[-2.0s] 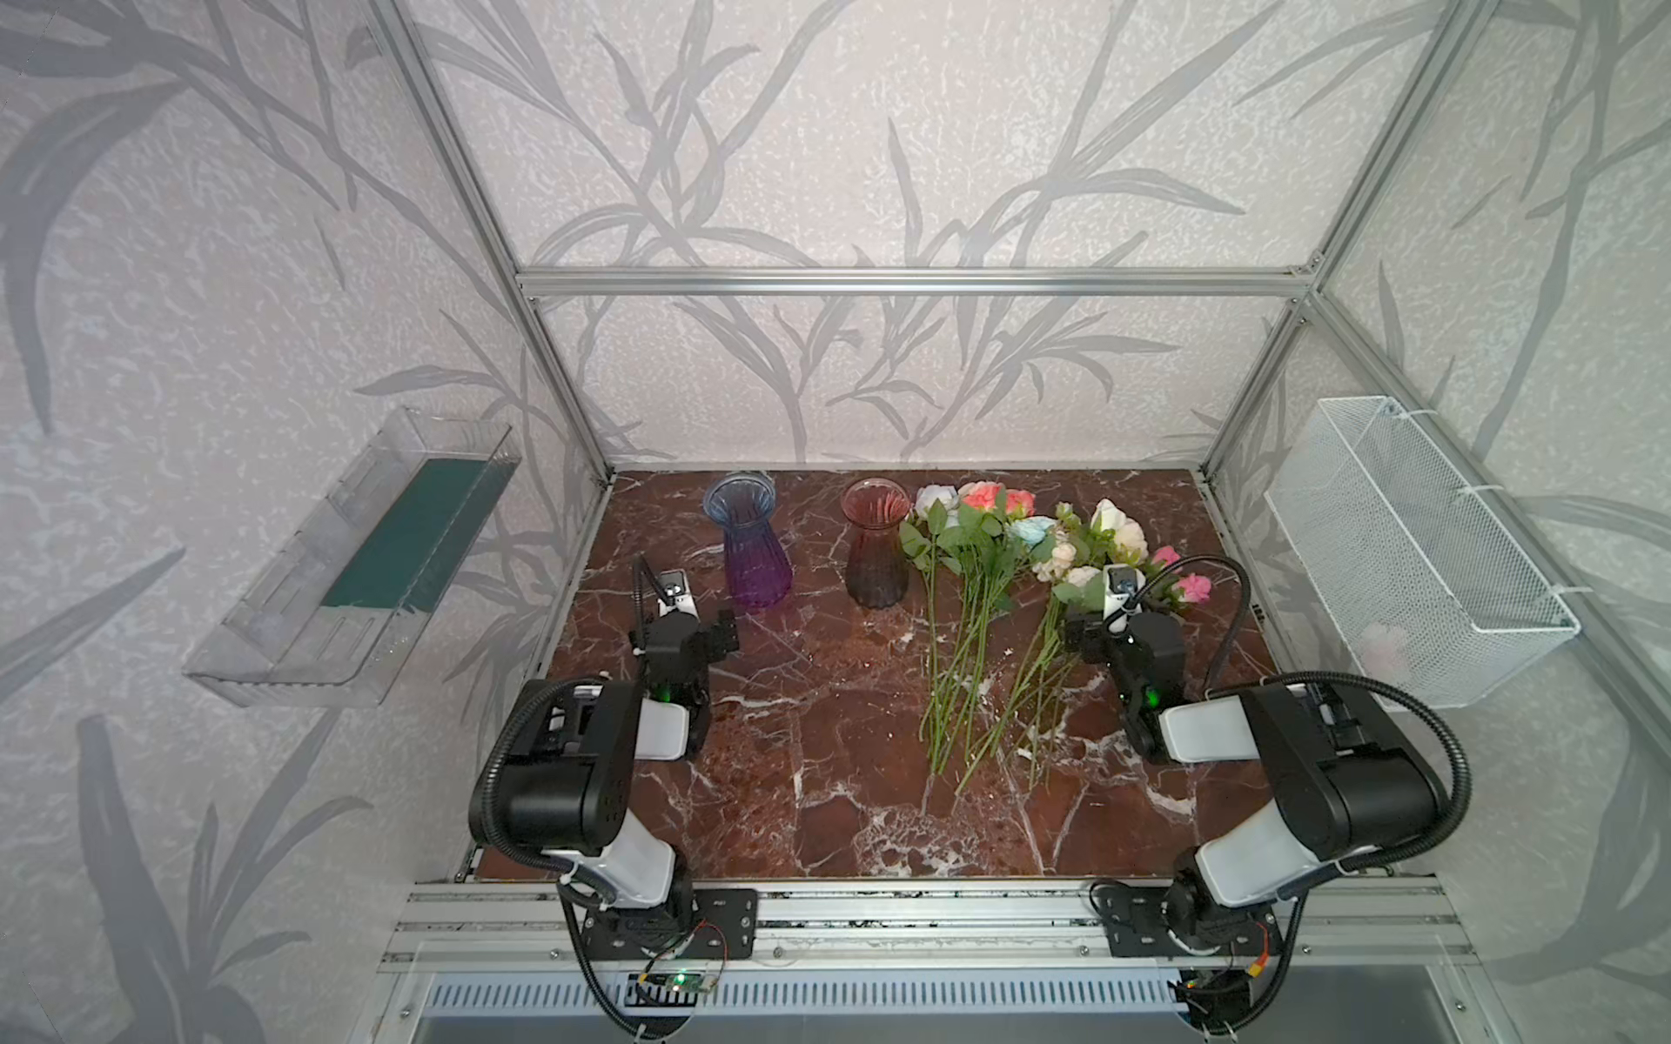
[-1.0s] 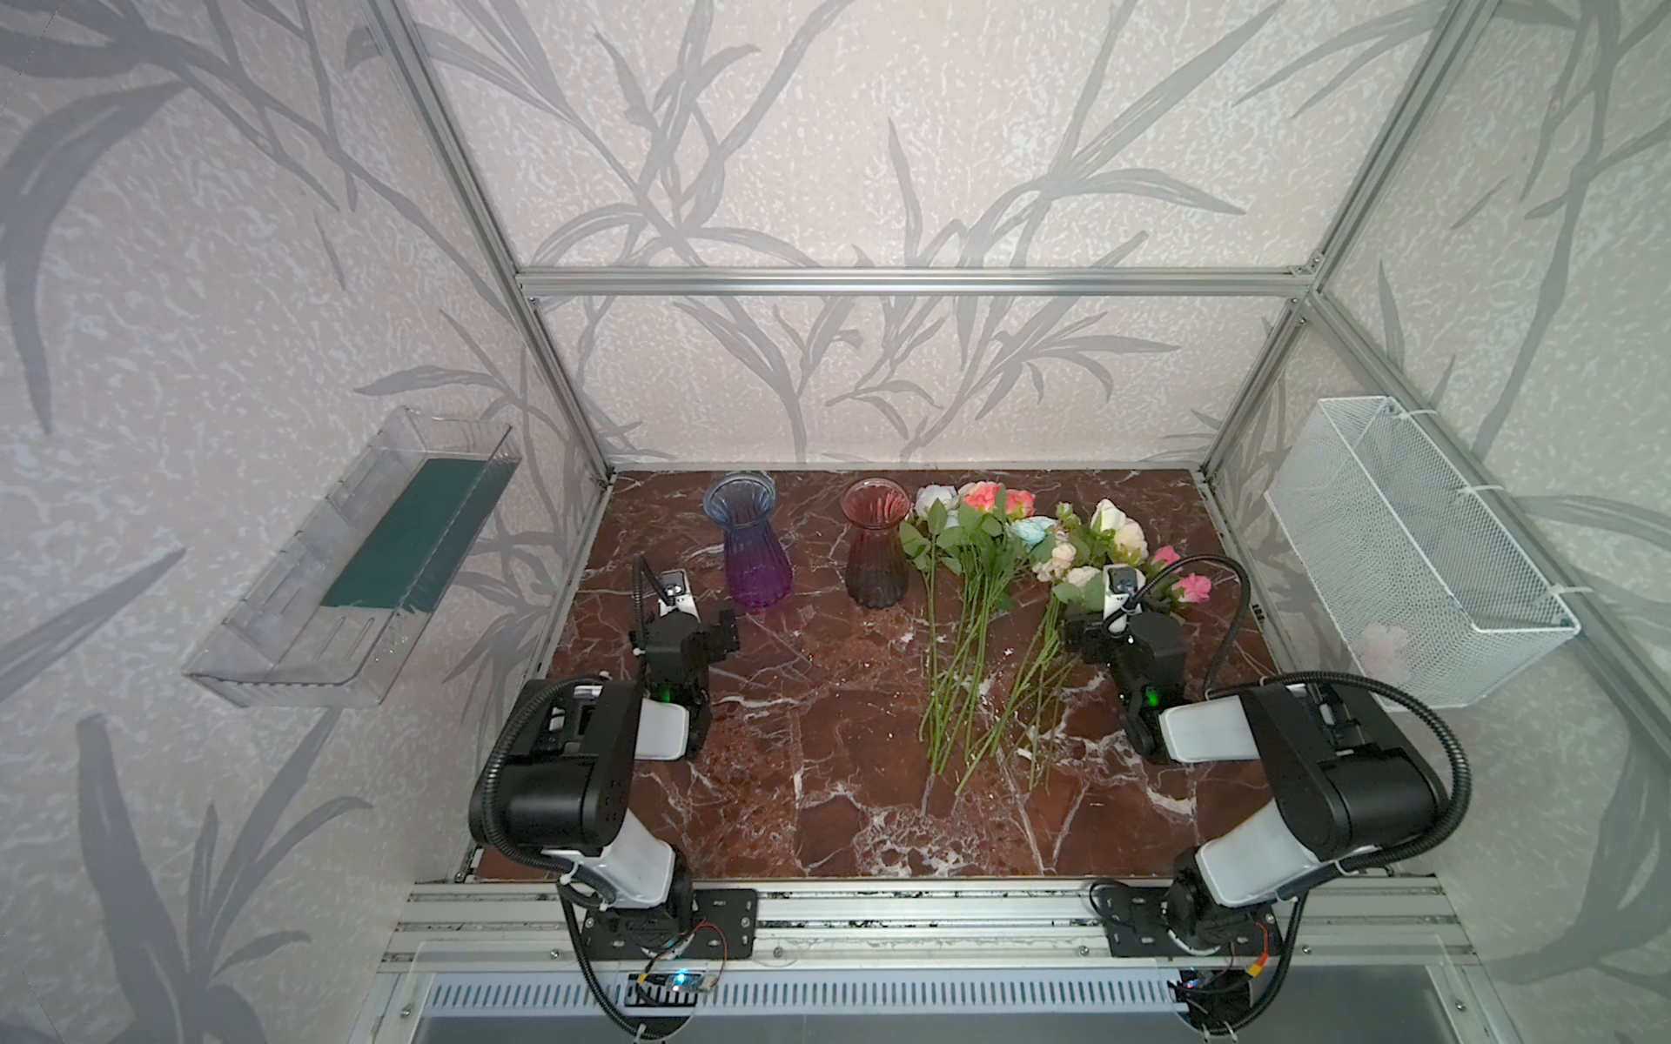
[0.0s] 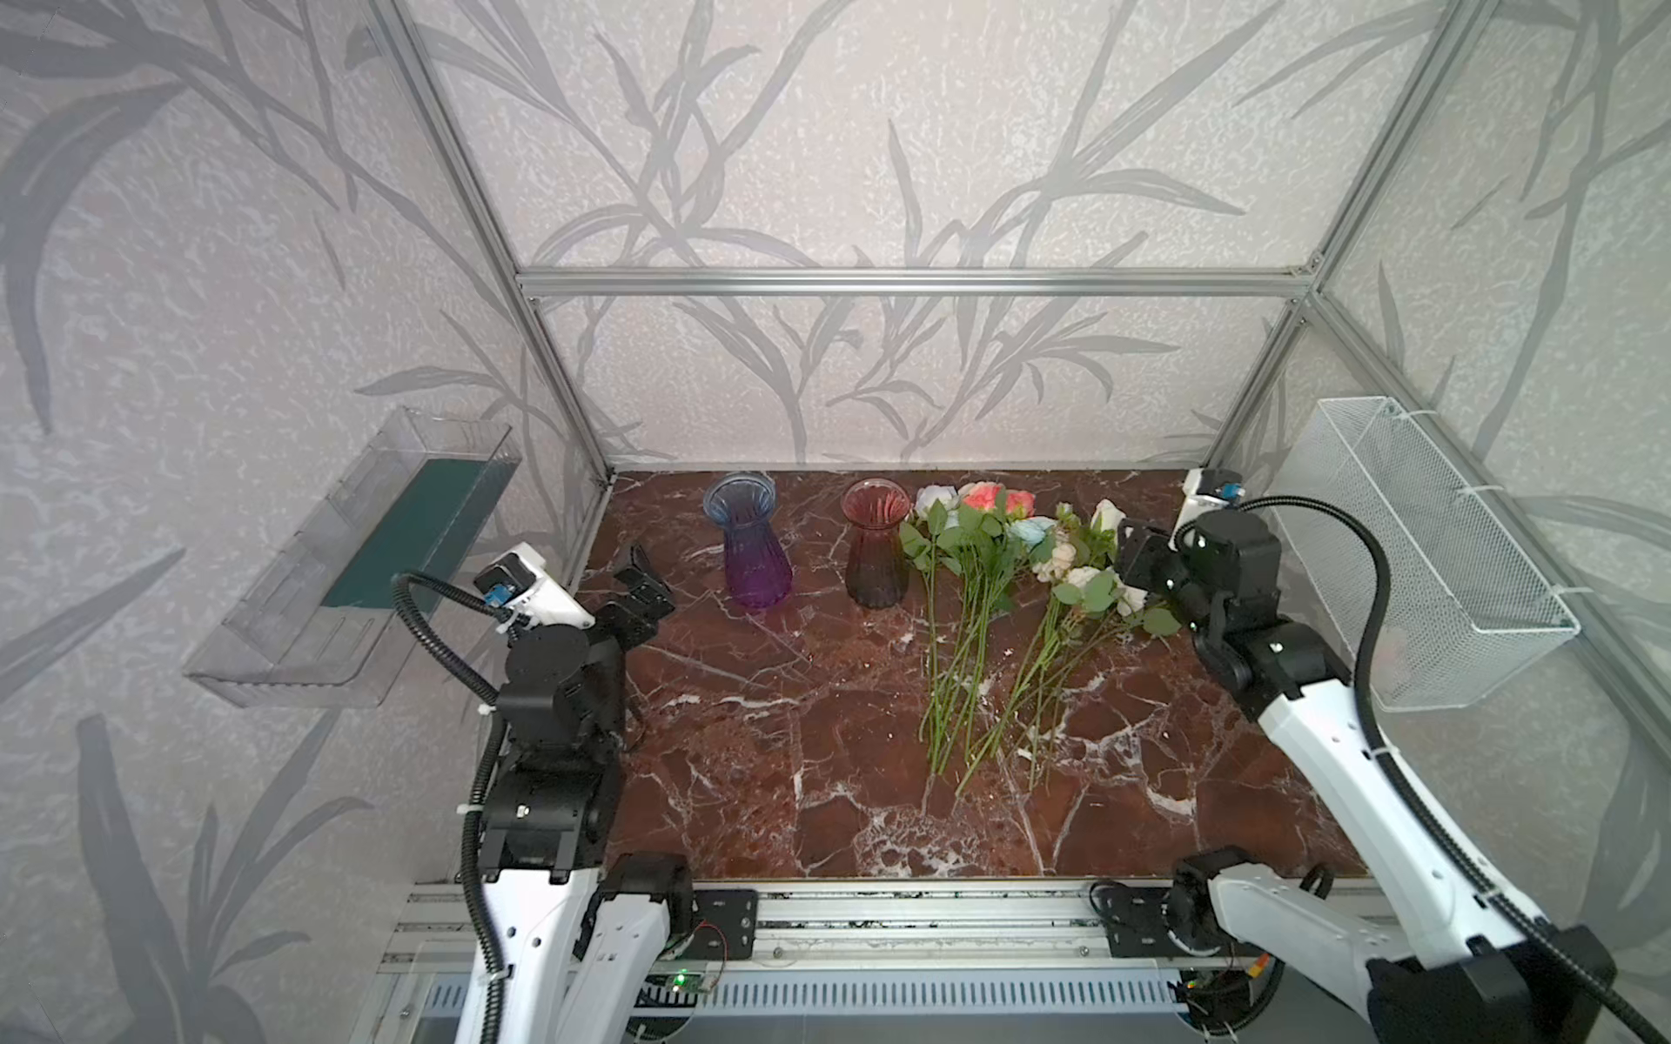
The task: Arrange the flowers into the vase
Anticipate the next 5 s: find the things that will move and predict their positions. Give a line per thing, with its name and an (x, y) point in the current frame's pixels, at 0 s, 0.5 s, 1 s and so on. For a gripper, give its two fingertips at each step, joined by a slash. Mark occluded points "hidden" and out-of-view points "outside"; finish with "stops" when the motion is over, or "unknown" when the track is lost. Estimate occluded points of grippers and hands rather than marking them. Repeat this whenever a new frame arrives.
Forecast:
red glass vase: (875, 543) (875, 543) (875, 543) (875, 543) (875, 545) (870, 563) (871, 619) (867, 656) stops
robot's left gripper: (567, 582)/(636, 542) (666, 468)/(711, 440) (731, 504)/(764, 483) (734, 503)/(766, 482) (734, 501)/(764, 482) (741, 505)/(768, 487) (749, 507)/(774, 489) (770, 506)/(794, 490) (777, 503)/(804, 486) stops
robot's right gripper: (1118, 521)/(1152, 530) (971, 486)/(1001, 490) (892, 490)/(922, 489) (896, 504)/(913, 504) (892, 505)/(896, 505) (886, 519)/(890, 520) (879, 576)/(883, 575) (881, 608)/(885, 608) (874, 601)/(893, 598) (959, 535)/(988, 533) (962, 584)/(972, 585)

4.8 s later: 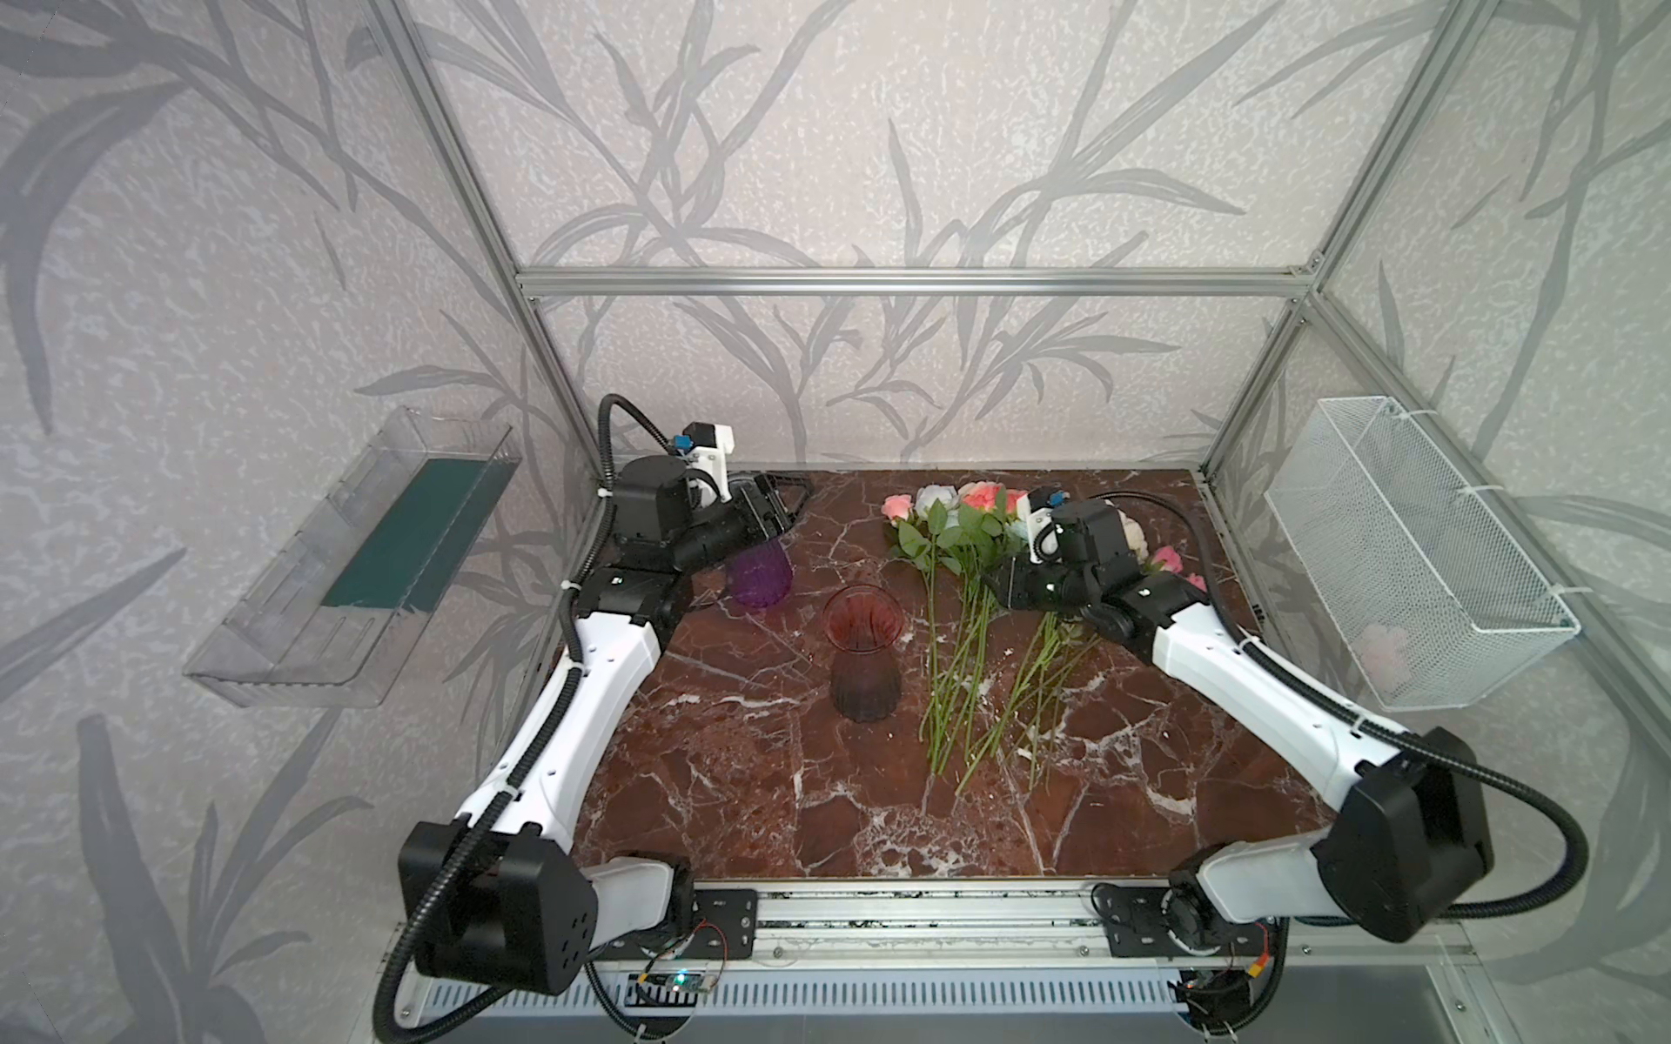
pale blue rose: (940, 590) (940, 590) (940, 590) (938, 590) (937, 587) (945, 548) (906, 483) (872, 465) (859, 474) (850, 469) (822, 422)
robot's left gripper: (784, 498)/(810, 483) (785, 498)/(810, 483) (786, 498)/(811, 482) (786, 498)/(811, 483) (786, 498)/(811, 483) (790, 495)/(814, 481) (839, 498)/(856, 493) (863, 498)/(871, 508) (859, 510)/(872, 519) (861, 502)/(868, 507) (853, 489)/(853, 489)
robot's right gripper: (980, 574)/(994, 575) (945, 606)/(955, 607) (927, 631)/(936, 632) (928, 635)/(933, 636) (929, 637)/(930, 637) (941, 595)/(941, 595) (929, 548)/(930, 548) (886, 566)/(887, 565) (882, 572)/(882, 572) (868, 571)/(868, 571) (865, 580)/(887, 568)

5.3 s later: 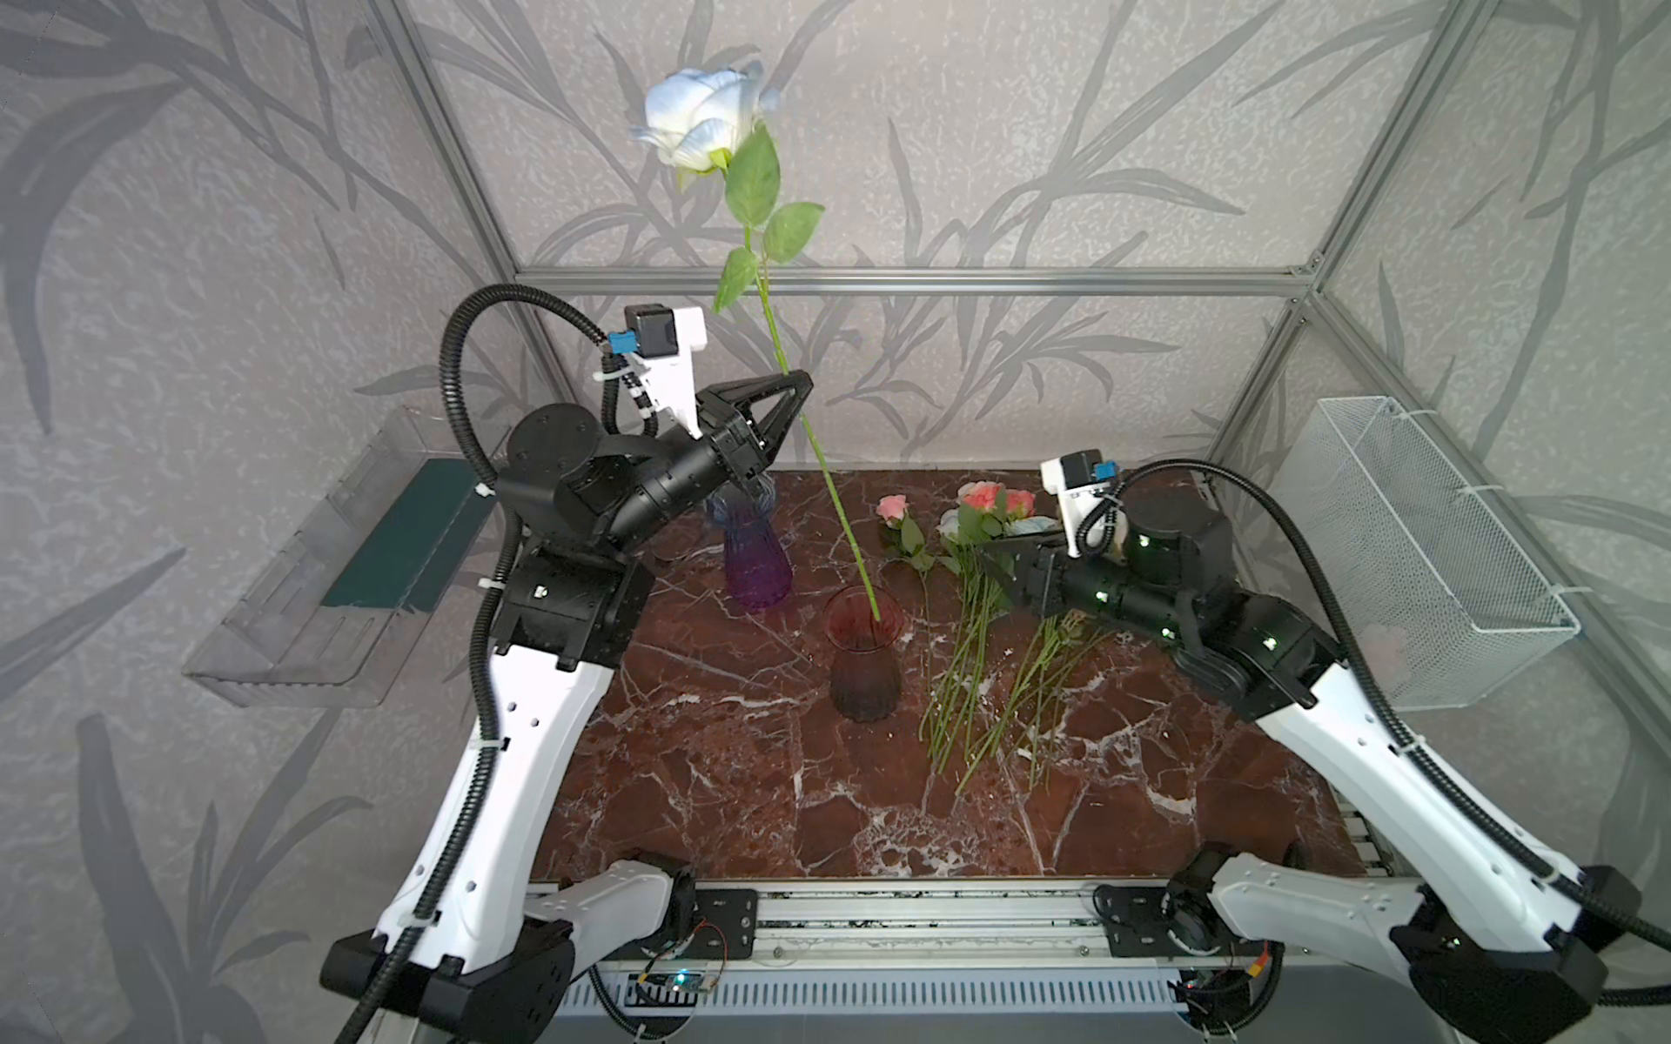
pale blue rose: (770, 305) (835, 437) (864, 495) (824, 514) stops
pink rose: (922, 587) (922, 587) (922, 587) (922, 587) (922, 587) (920, 587) (913, 571) (922, 516) (965, 446) (953, 405) (896, 451)
robot's left gripper: (804, 380)/(805, 380) (845, 452)/(846, 452) (867, 536)/(873, 538) (824, 542)/(863, 559) (786, 597)/(833, 615) (757, 639)/(807, 660) (727, 664)/(778, 679) (716, 670)/(767, 679) (723, 676)/(769, 672) (743, 700)/(783, 687) (762, 695)/(800, 683)
robot's right gripper: (977, 550)/(1000, 544) (1004, 559)/(1026, 558) (959, 580)/(981, 582) (935, 581)/(955, 582) (915, 586)/(935, 584) (921, 597)/(926, 596) (908, 581)/(909, 581) (920, 522)/(921, 522) (966, 450)/(966, 450) (958, 401)/(958, 401) (909, 444)/(909, 444)

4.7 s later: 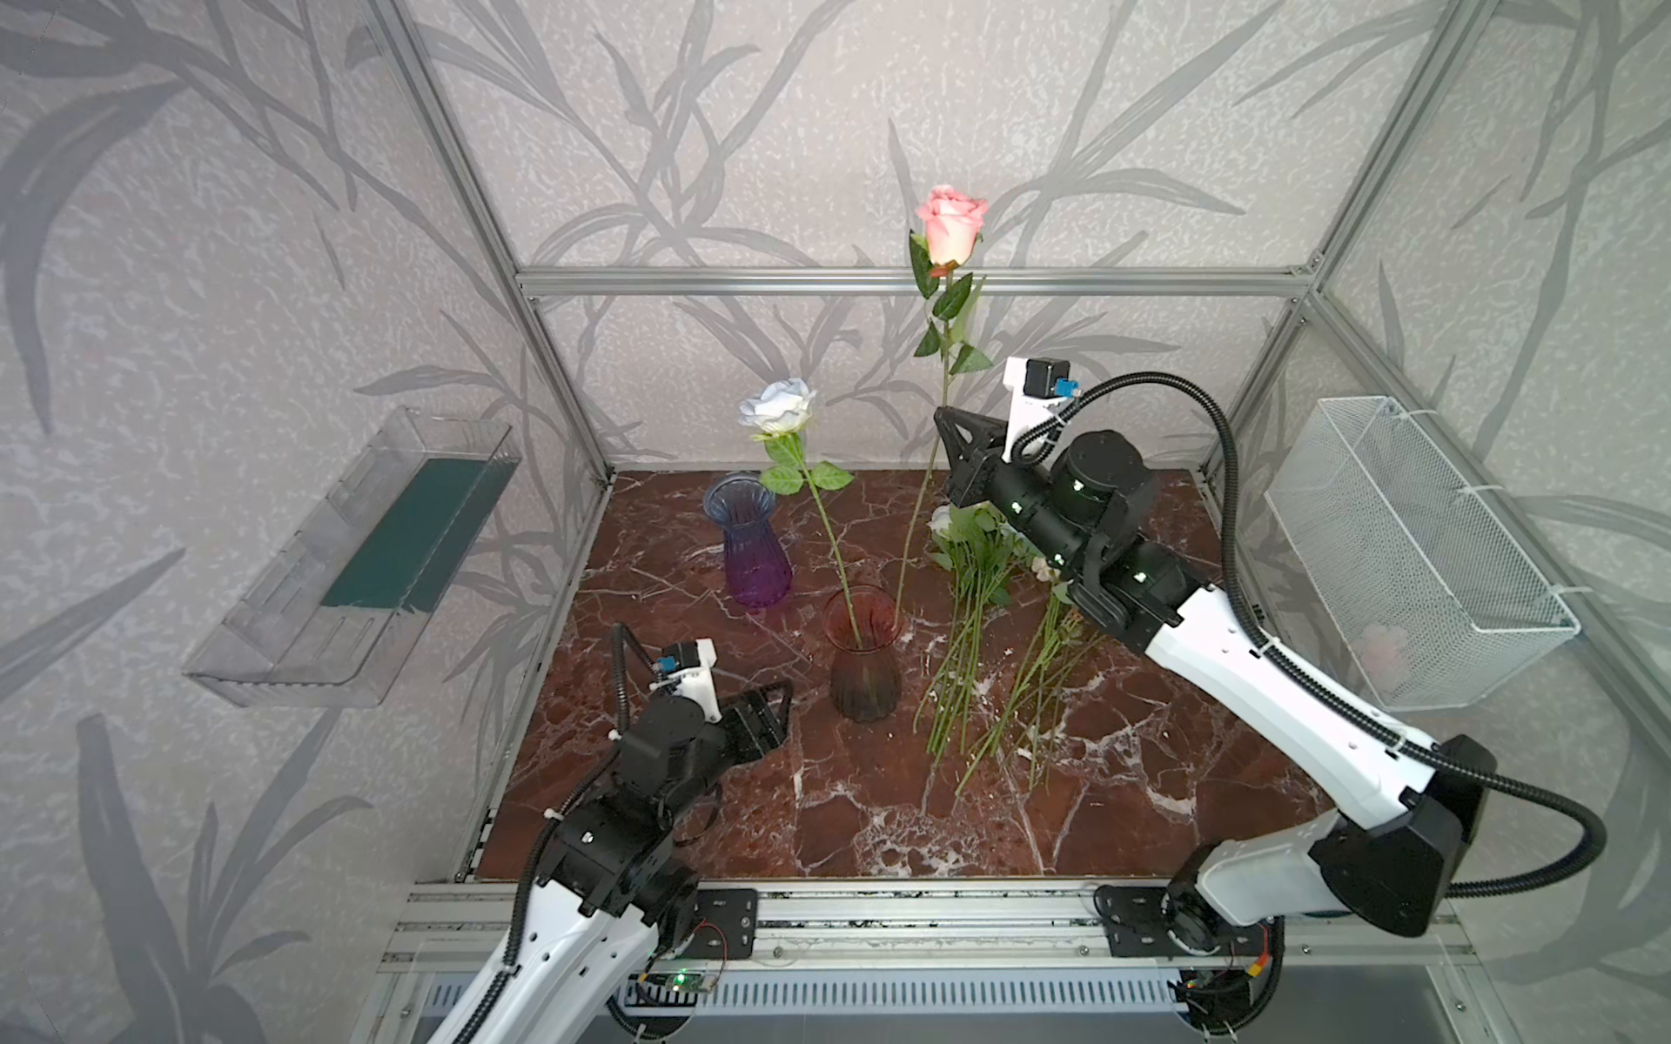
pink rose: (940, 397) (875, 478) (834, 517) (817, 532) stops
cream rose: (1065, 624) (1065, 624) (1065, 624) (1065, 624) (1065, 624) (1061, 612) (1053, 589) (1043, 543) (1022, 493) (995, 416) (988, 328)
white rose: (1063, 595) (1063, 595) (1063, 595) (1063, 595) (1063, 595) (1058, 584) (1048, 562) (1047, 566) (1045, 576) stops
robot's left gripper: (751, 697)/(791, 685) (767, 695)/(804, 682) (784, 699)/(819, 687) (794, 704)/(829, 696) (776, 684)/(808, 677) (801, 687)/(834, 676) (798, 677)/(830, 669) (793, 675)/(825, 669) (779, 678)/(812, 671) (775, 676)/(807, 671) (766, 671)/(797, 666)
robot's right gripper: (942, 410)/(942, 410) (885, 504)/(886, 503) (898, 529)/(918, 522) (1050, 532)/(1069, 536) (1041, 617)/(1056, 623) (1023, 629)/(1037, 636) (1024, 625)/(1025, 626) (1011, 559)/(1012, 560) (993, 510)/(993, 511) (949, 506)/(950, 505) (922, 433)/(922, 433)

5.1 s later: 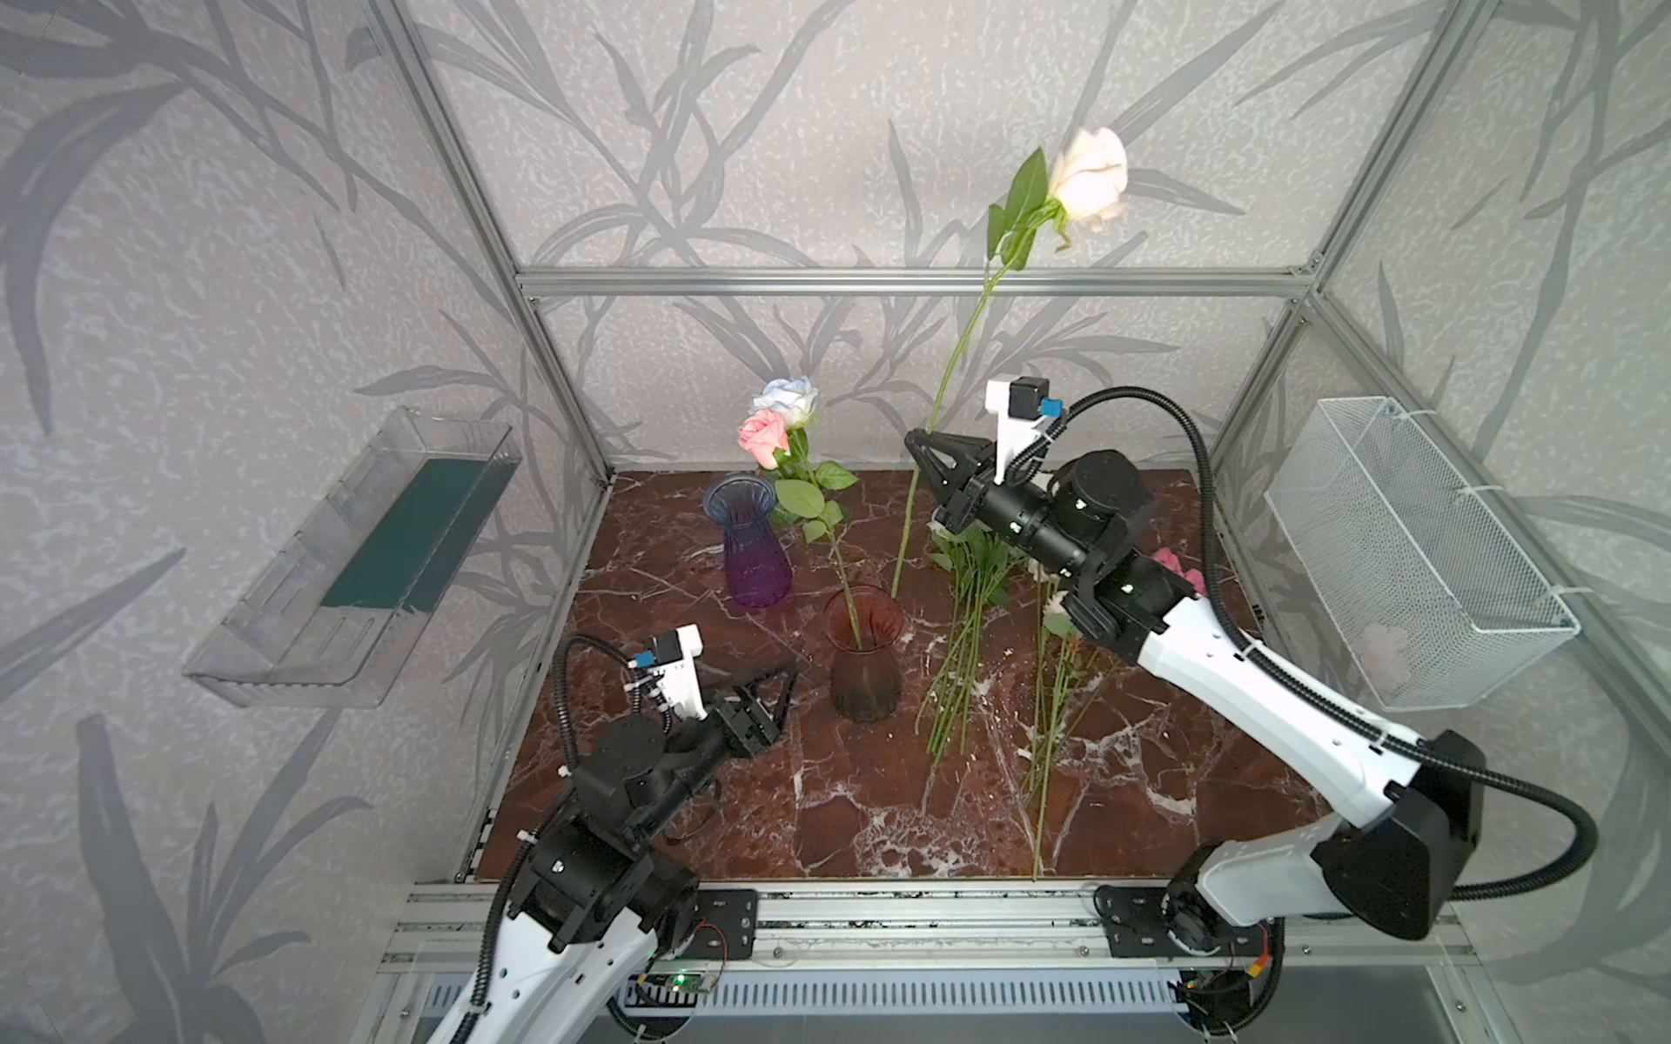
cream rose: (992, 313) (890, 441) (841, 512) stops
white rose: (1039, 579) (1039, 579) (1039, 579) (1039, 579) (1039, 579) (1039, 579) (1039, 579) (1034, 578) (1021, 557) (1021, 534) (1022, 475)
robot's left gripper: (764, 669)/(795, 664) (763, 669)/(794, 663) (765, 668)/(796, 662) (775, 668)/(806, 662) (761, 692)/(791, 680) (775, 695)/(804, 684) (787, 687)/(815, 679) (794, 685)/(823, 677) (792, 683)/(821, 677) (786, 678)/(816, 672) (744, 695)/(777, 682)
robot's right gripper: (907, 438)/(908, 437) (853, 534)/(855, 532) (854, 562)/(872, 551) (928, 551)/(951, 541) (1030, 605)/(1040, 605) (1022, 571)/(1036, 571) (1027, 579)/(1041, 580) (1031, 581)/(1031, 581) (1014, 554)/(1014, 554) (1015, 544)/(1015, 544) (1003, 493)/(1004, 493)

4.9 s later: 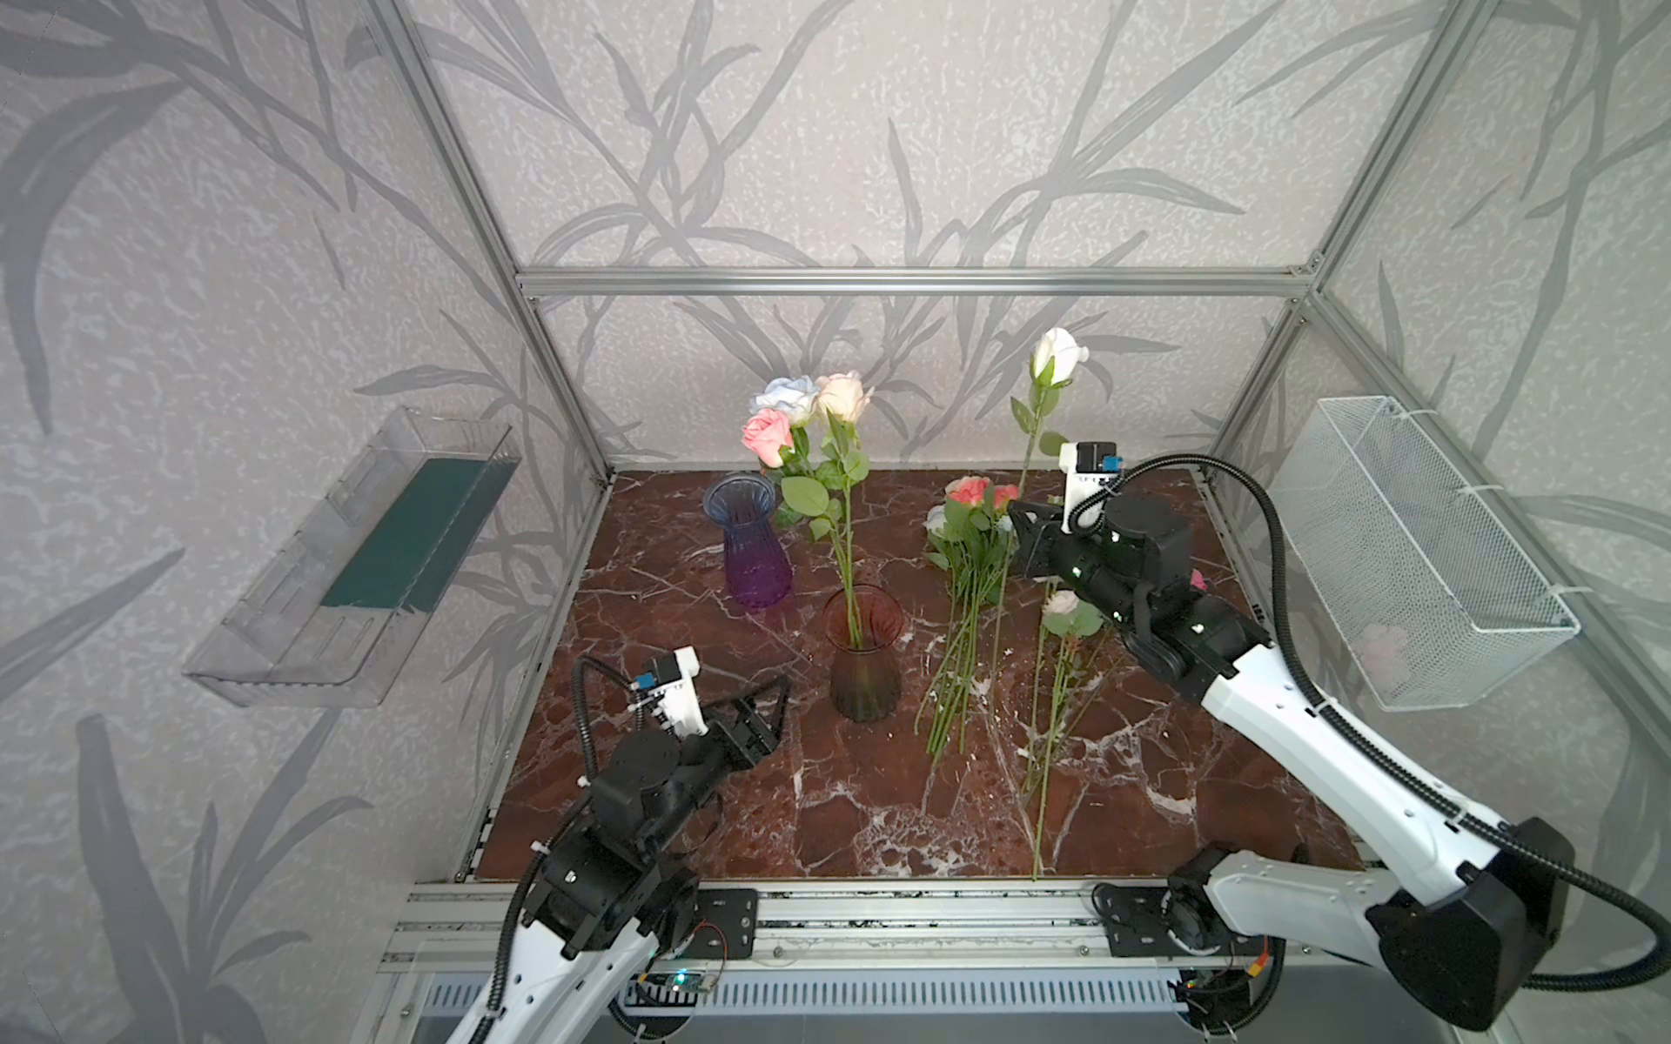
white rose: (1023, 493) (1015, 400) (959, 391) (911, 465) (894, 499) (882, 512) stops
pale peach flower spray: (1060, 652) (1060, 652) (1060, 652) (1060, 652) (1060, 652) (1060, 652) (1060, 652) (1059, 651) (1058, 650) (1043, 640) (1024, 591)
robot's left gripper: (755, 692)/(786, 681) (727, 700)/(761, 683) (728, 697)/(761, 680) (731, 692)/(764, 677) (735, 690)/(769, 675) (740, 688)/(773, 673) (771, 692)/(800, 679) (789, 702)/(815, 687) (788, 701)/(814, 686) (795, 702)/(823, 688) (786, 672)/(817, 663)
robot's right gripper: (1009, 503)/(1010, 503) (992, 419)/(993, 419) (929, 398)/(930, 398) (898, 495)/(899, 495) (886, 525)/(898, 521) (906, 547)/(930, 539) (1040, 556)/(1058, 557) (1029, 628)/(1049, 632) (1029, 642)/(1047, 646) (1027, 644)/(1030, 645) (1005, 587)/(1007, 588)

